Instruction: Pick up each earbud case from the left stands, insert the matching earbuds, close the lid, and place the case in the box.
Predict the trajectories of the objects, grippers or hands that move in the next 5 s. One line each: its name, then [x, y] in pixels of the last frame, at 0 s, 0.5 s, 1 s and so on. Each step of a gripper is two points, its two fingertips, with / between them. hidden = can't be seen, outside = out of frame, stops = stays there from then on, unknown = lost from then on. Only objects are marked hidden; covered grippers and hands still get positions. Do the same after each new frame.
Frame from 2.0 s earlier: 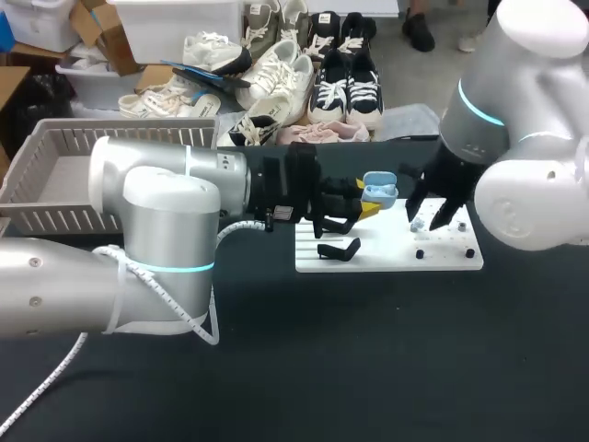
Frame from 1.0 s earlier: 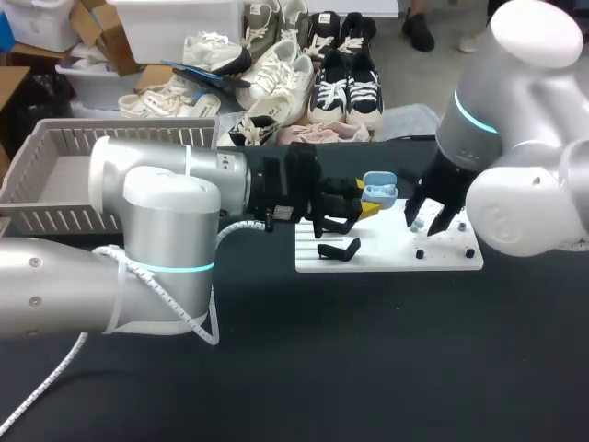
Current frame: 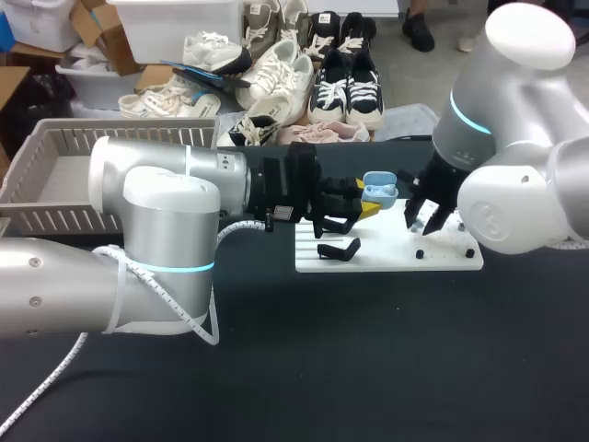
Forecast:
light blue earbud: [417, 225] [417, 225] [431, 215] [452, 213] [470, 220] hidden hidden hidden hidden [384, 185] [383, 186]
robot's right gripper: [413, 226]/[425, 231] [415, 226]/[423, 229] [420, 215]/[428, 219] [452, 213]/[460, 217] [469, 219]/[478, 221] [451, 207]/[461, 206] [411, 188]/[421, 185] [386, 175]/[395, 171] [382, 180]/[390, 176] [379, 182]/[387, 178] [375, 182]/[383, 179]

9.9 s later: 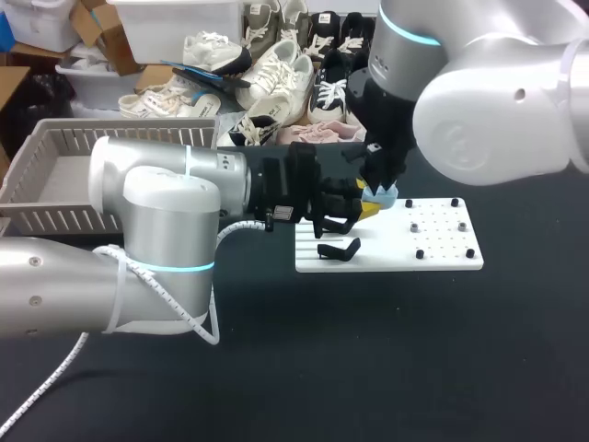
light blue earbud case: [379, 192] [379, 192] [379, 192] [379, 192] [379, 192] [379, 192] [379, 192] [379, 192] [380, 194] [357, 181] [279, 157]
robot's left gripper: [375, 193]/[378, 206] [375, 193]/[378, 206] [375, 193]/[378, 206] [375, 194]/[378, 206] [375, 194]/[378, 206] [375, 193]/[378, 206] [375, 193]/[378, 206] [375, 193]/[378, 206] [375, 193]/[378, 206] [363, 180]/[367, 193] [272, 151]/[277, 163]
robot's right gripper: [374, 189]/[382, 186] [374, 189]/[382, 186] [374, 189]/[382, 185] [374, 192]/[382, 188] [370, 194]/[387, 187] [380, 159]/[401, 153] [385, 159]/[406, 158] [382, 168]/[401, 166] [386, 174]/[406, 173] [417, 170]/[438, 174] [442, 192]/[464, 198]

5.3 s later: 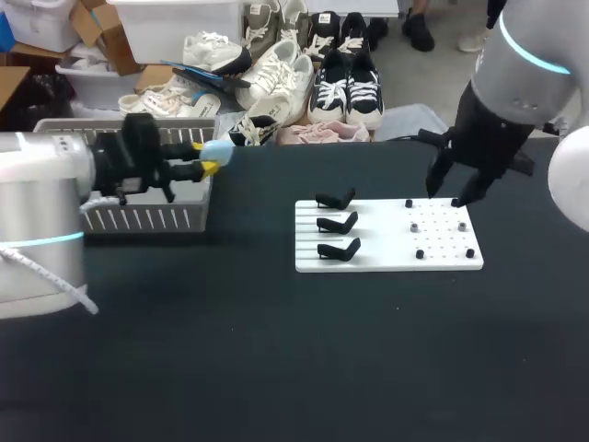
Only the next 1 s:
light blue earbud case: [216, 153] [152, 167] [155, 156]
robot's left gripper: [208, 153]/[214, 164] [147, 169]/[154, 178] [150, 157]/[156, 166]
robot's right gripper: [435, 195]/[458, 202] [415, 203]/[439, 211] [402, 215]/[425, 223]

